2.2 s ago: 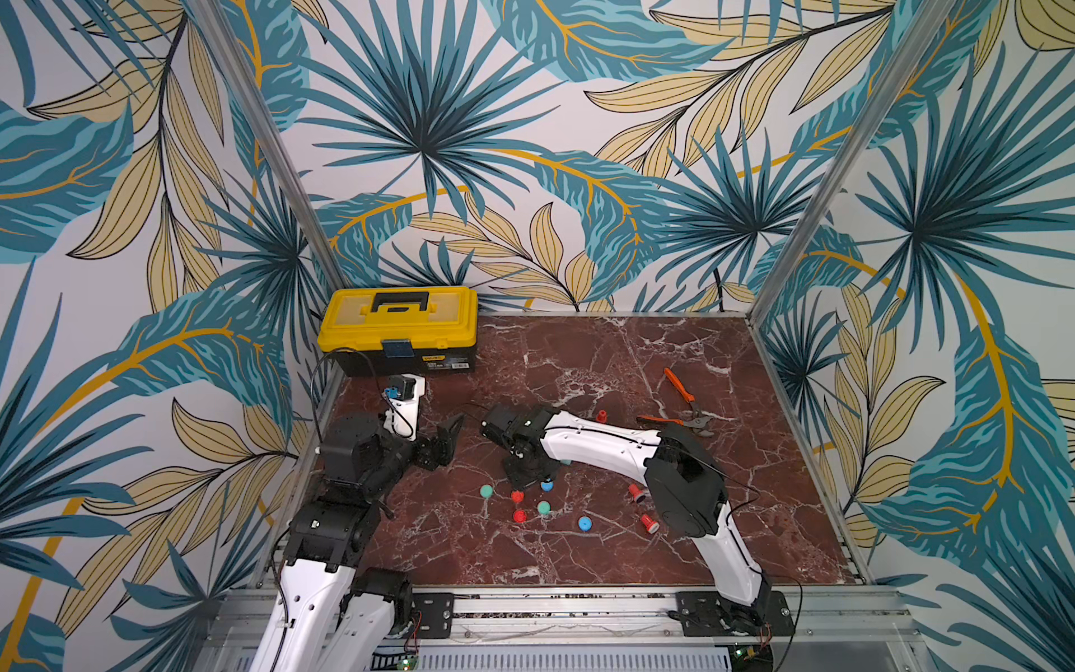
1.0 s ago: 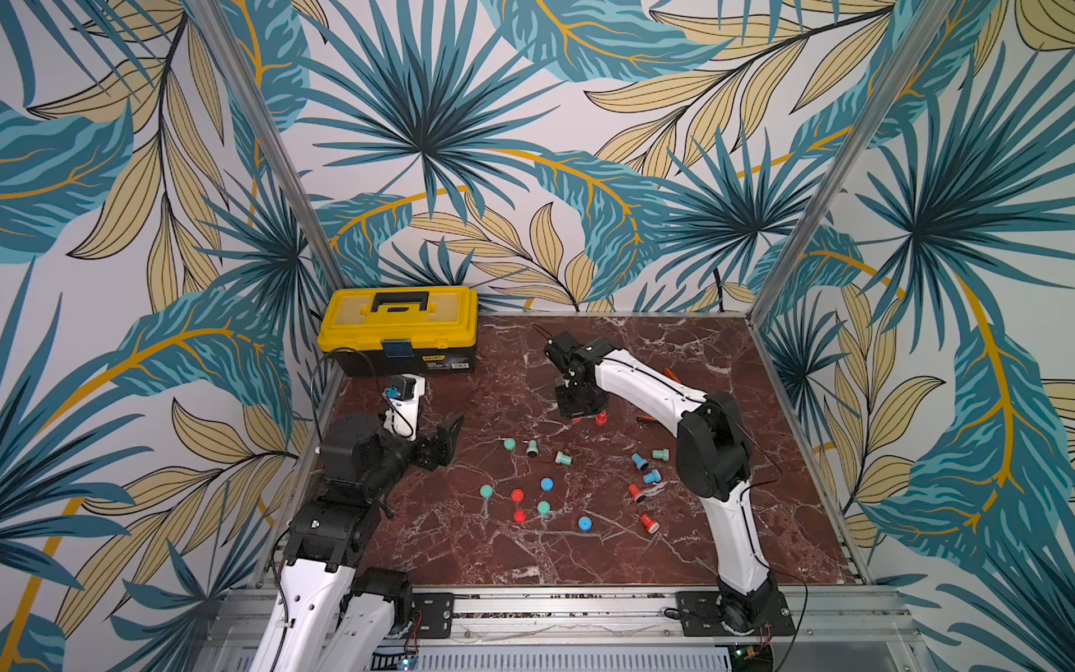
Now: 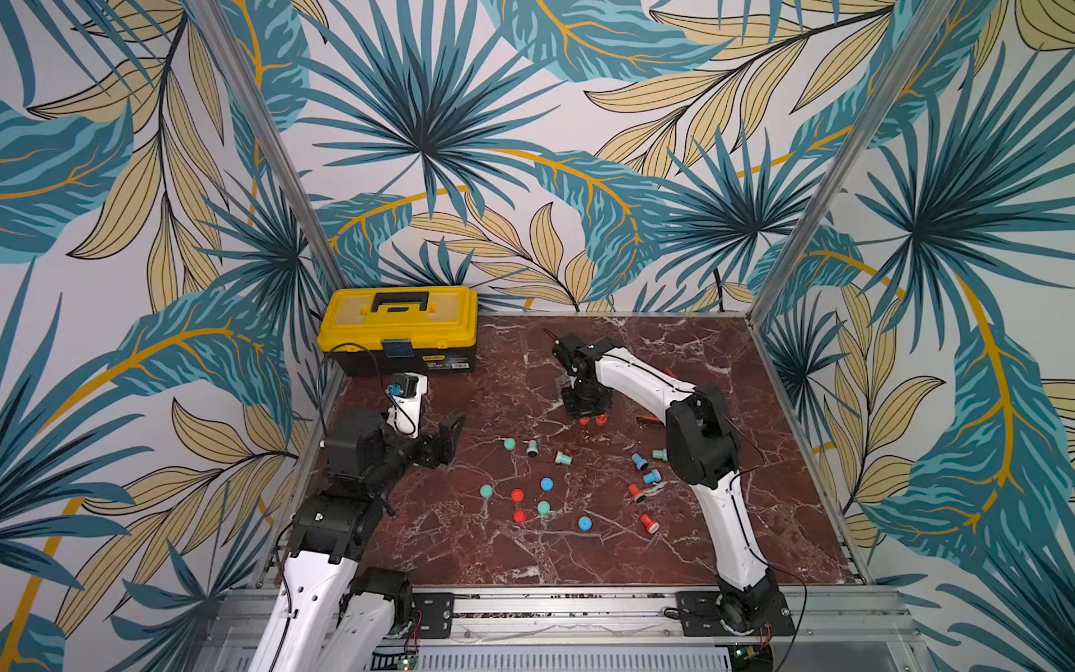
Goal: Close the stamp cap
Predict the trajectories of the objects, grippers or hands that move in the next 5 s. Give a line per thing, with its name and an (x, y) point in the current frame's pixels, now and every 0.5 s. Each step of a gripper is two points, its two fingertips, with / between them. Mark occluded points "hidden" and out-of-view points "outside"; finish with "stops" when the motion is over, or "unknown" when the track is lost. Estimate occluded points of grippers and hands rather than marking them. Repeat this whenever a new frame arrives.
red stamp: (635, 492) (635, 492) (635, 492) (635, 492) (634, 493) (633, 495) (631, 494) hidden hidden (565, 399) (561, 399)
robot's left gripper: (427, 406)/(463, 416) (426, 406)/(463, 416) (426, 406)/(463, 416) (425, 406)/(462, 416) (425, 406)/(462, 416) (425, 406)/(462, 416) (426, 406)/(462, 416) (439, 407)/(471, 418) (504, 400)/(530, 421) (547, 395)/(569, 415) (555, 391)/(573, 408)
robot's right gripper: (576, 418)/(588, 416) (584, 406)/(598, 404) (620, 463)/(635, 461) (621, 489)/(634, 485) (625, 494)/(635, 491) (626, 495)/(635, 493) (627, 498)/(634, 496) (595, 447)/(601, 447) (572, 400)/(575, 403) (564, 388)/(566, 391) (561, 387)/(562, 391)

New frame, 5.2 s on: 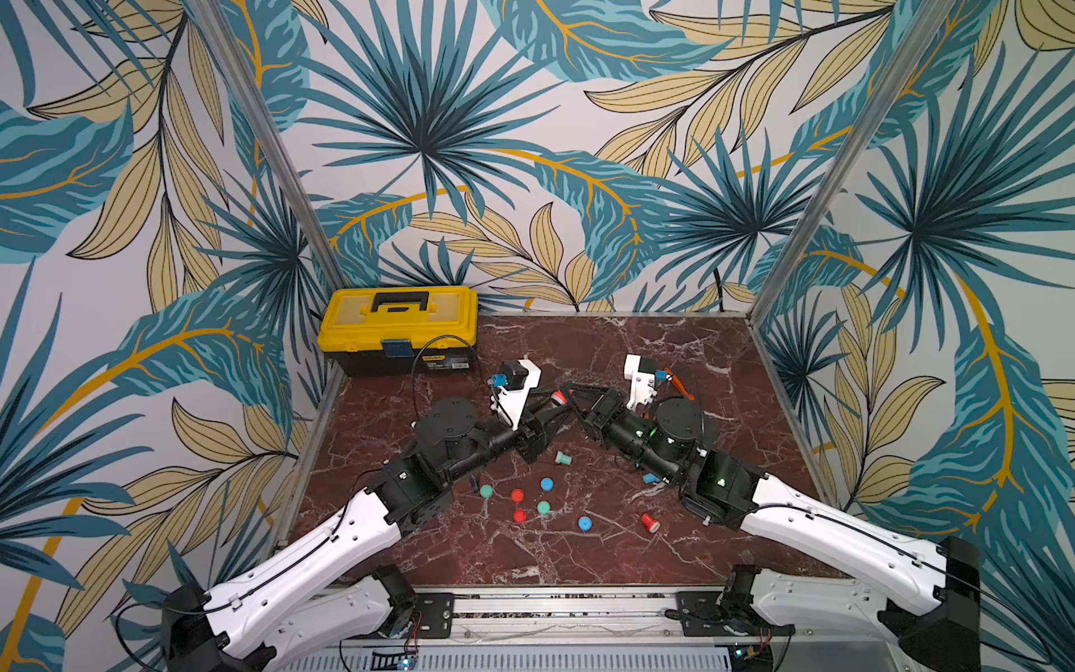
red stamp: (559, 398) (559, 414) (563, 453) (566, 470) (566, 470) (563, 462) (535, 470) hidden hidden hidden hidden
robot's left gripper: (557, 393)/(573, 408) (555, 399)/(564, 411) (561, 449)/(565, 467) (568, 463)/(570, 481) (569, 463)/(570, 484) (536, 418)/(556, 465) (446, 395)/(478, 414) (421, 406)/(459, 416) stops
robot's right gripper: (561, 388)/(562, 391) (556, 396)/(562, 401) (584, 442)/(593, 438) (566, 472)/(571, 469) (565, 471)/(567, 470) (559, 465)/(564, 464) (528, 472)/(534, 471) (516, 481)/(522, 480) (511, 495)/(517, 494) stops

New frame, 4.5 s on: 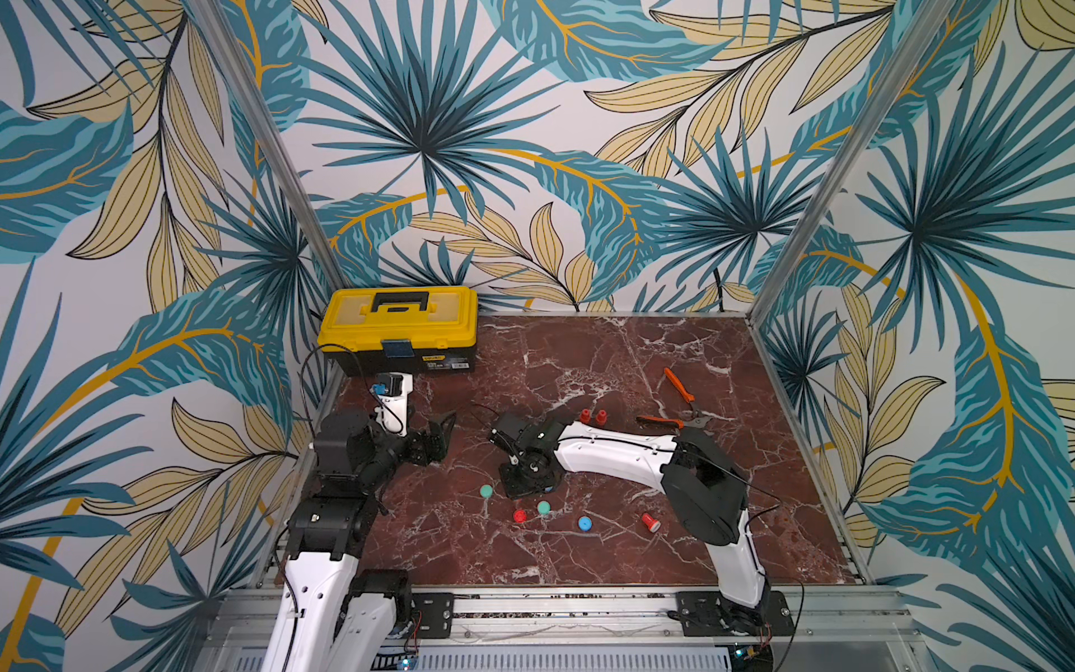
robot's right gripper: (512, 494)/(518, 492) (515, 493)/(521, 491) (515, 493)/(520, 491) (514, 494)/(520, 491) (521, 467)/(527, 465) (576, 407)/(582, 406) (614, 404)/(619, 404) (615, 416)/(621, 416) (613, 417)/(625, 417) (626, 415)/(639, 415) (631, 497)/(647, 494)

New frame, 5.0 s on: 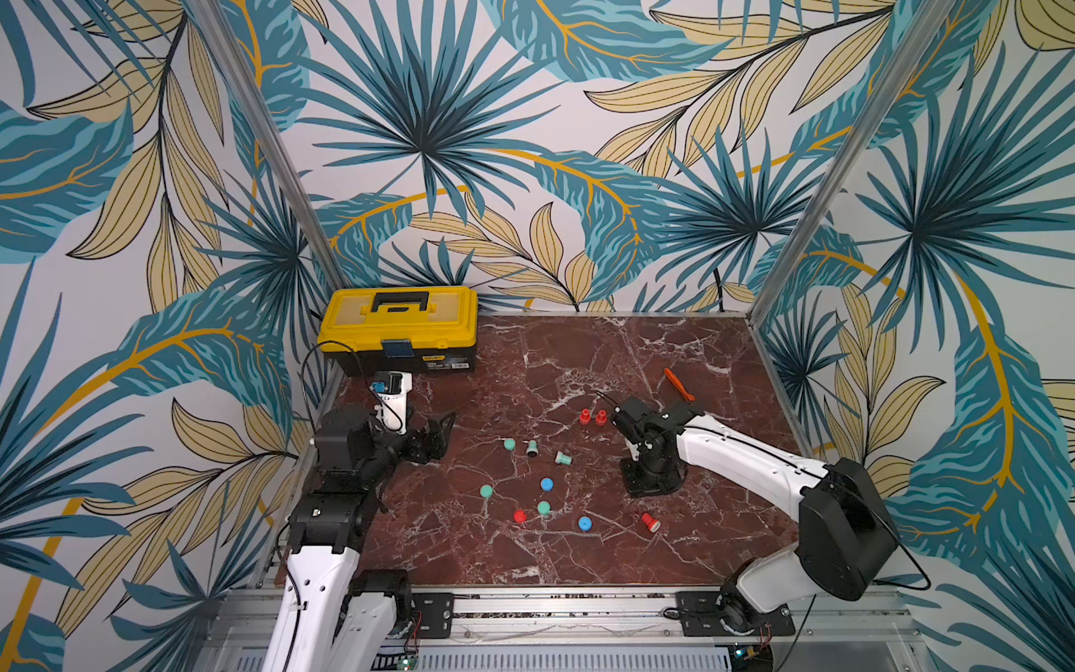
red stamp: (648, 522) (648, 522) (637, 502) (623, 477) (609, 452) (575, 400) (549, 390) (544, 390) (546, 388) (543, 390) (548, 403)
robot's left gripper: (415, 407)/(453, 413) (415, 407)/(453, 413) (415, 407)/(453, 413) (415, 407)/(453, 413) (429, 400)/(463, 412) (498, 397)/(526, 425) (533, 386)/(558, 409) (537, 381)/(556, 399) (536, 380)/(556, 398) (541, 383)/(554, 395) (545, 400)/(555, 413)
robot's right gripper: (631, 497)/(647, 494) (638, 517)/(653, 514) (638, 523)/(652, 521) (642, 523)/(648, 522) (610, 455)/(617, 456) (570, 383)/(573, 385) (550, 377)/(552, 380) (544, 377)/(546, 380) (546, 376)/(548, 379) (543, 379)/(545, 382) (552, 388)/(559, 393)

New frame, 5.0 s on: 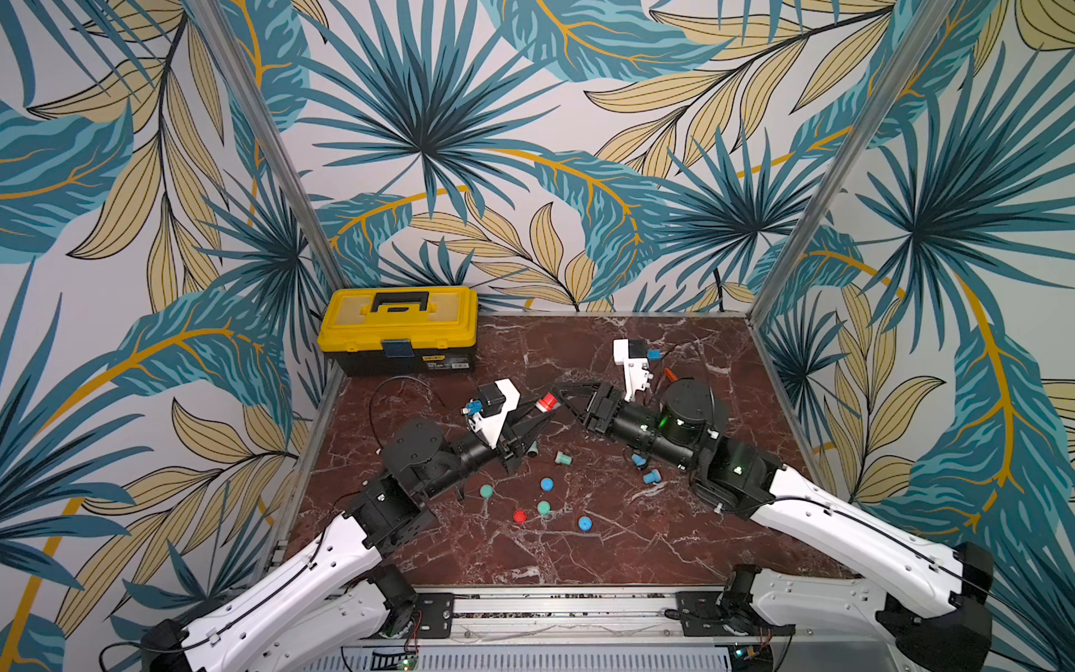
red stamp: (548, 403) (553, 455) (554, 464) (556, 464) (555, 462) hidden hidden hidden hidden hidden hidden
robot's left gripper: (545, 400)/(555, 413) (553, 447)/(557, 466) (558, 455)/(561, 473) (557, 443)/(564, 480) (503, 396)/(530, 430) (430, 396)/(462, 405) (422, 399)/(457, 407) stops
robot's right gripper: (552, 388)/(559, 393) (562, 440)/(567, 440) (557, 461)/(560, 461) (558, 464)/(559, 464) (557, 460)/(561, 460) (526, 495)/(532, 494) (511, 508)/(517, 506) (516, 512)/(522, 509) stops

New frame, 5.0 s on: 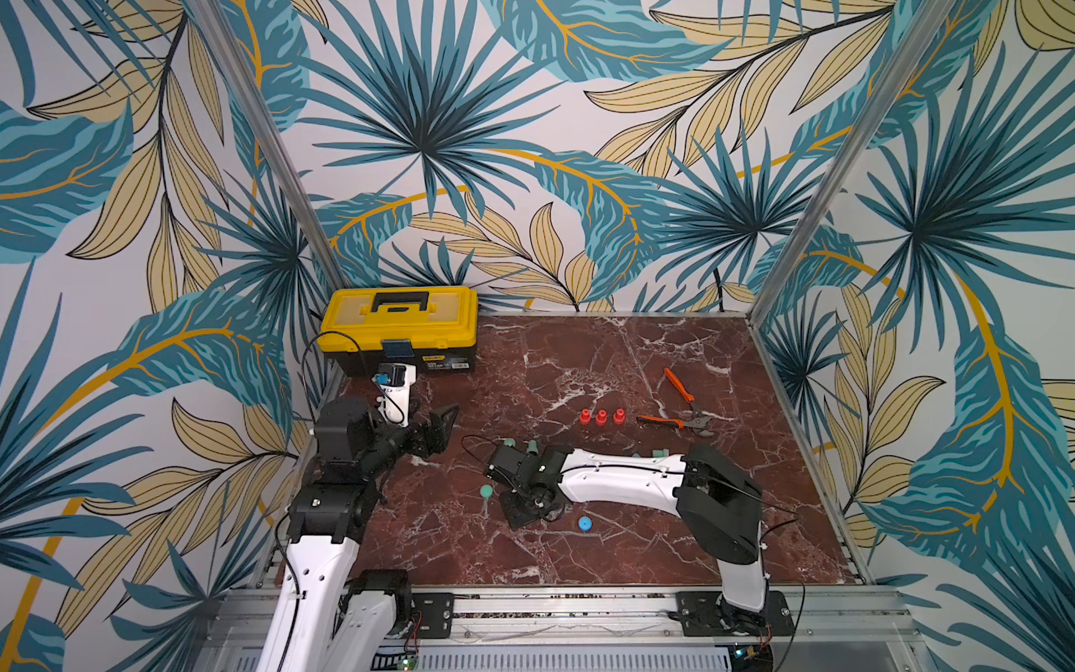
robot's right gripper: (516, 516)/(522, 513) (517, 518)/(522, 514) (518, 490)/(525, 486) (546, 411)/(552, 409) (562, 416)/(567, 415) (562, 417)/(573, 415) (564, 409)/(576, 406) (579, 441)/(589, 434) (567, 458)/(570, 446) (563, 462)/(564, 452) (565, 460)/(567, 454)

